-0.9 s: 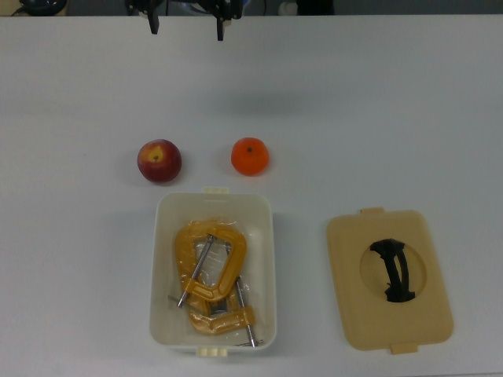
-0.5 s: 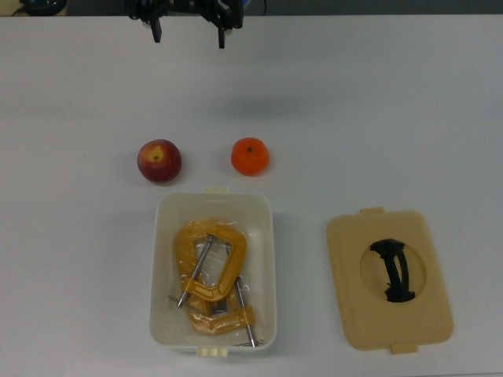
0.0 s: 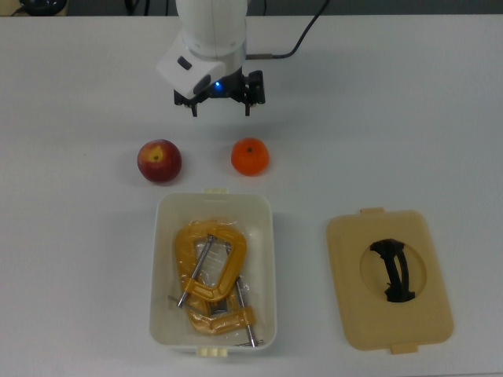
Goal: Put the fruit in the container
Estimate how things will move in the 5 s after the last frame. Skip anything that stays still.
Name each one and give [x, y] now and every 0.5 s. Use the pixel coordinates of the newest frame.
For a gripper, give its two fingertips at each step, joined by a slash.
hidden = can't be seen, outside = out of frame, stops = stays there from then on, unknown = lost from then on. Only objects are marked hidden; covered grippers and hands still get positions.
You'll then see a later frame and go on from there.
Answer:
orange: [250, 156] [252, 157] [255, 159] [247, 141] [229, 221] [220, 249] [212, 267] stops
red apple: [160, 161] [160, 161] [160, 161] [160, 161] [160, 161] [160, 161] [160, 161] [160, 161] [158, 160] [142, 161] [138, 156]
gripper: [197, 112]/[246, 112] [233, 156]/[276, 149] [238, 171]/[274, 166] [225, 155]/[269, 152] [207, 230]/[253, 234] [196, 247]/[249, 253] [186, 176]/[239, 179] [146, 156]/[194, 151] [134, 164]/[180, 159] [118, 159]/[164, 156] [115, 155]/[159, 153]

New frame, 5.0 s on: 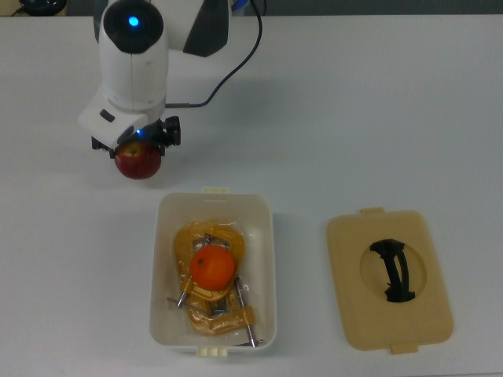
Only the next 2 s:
red apple: [138, 156] [174, 186] [201, 220] [205, 237] [189, 230]
gripper: [115, 155]/[159, 153] [119, 135]/[175, 139] [181, 227]/[233, 235] [181, 224]/[234, 236] [163, 123]/[221, 136]

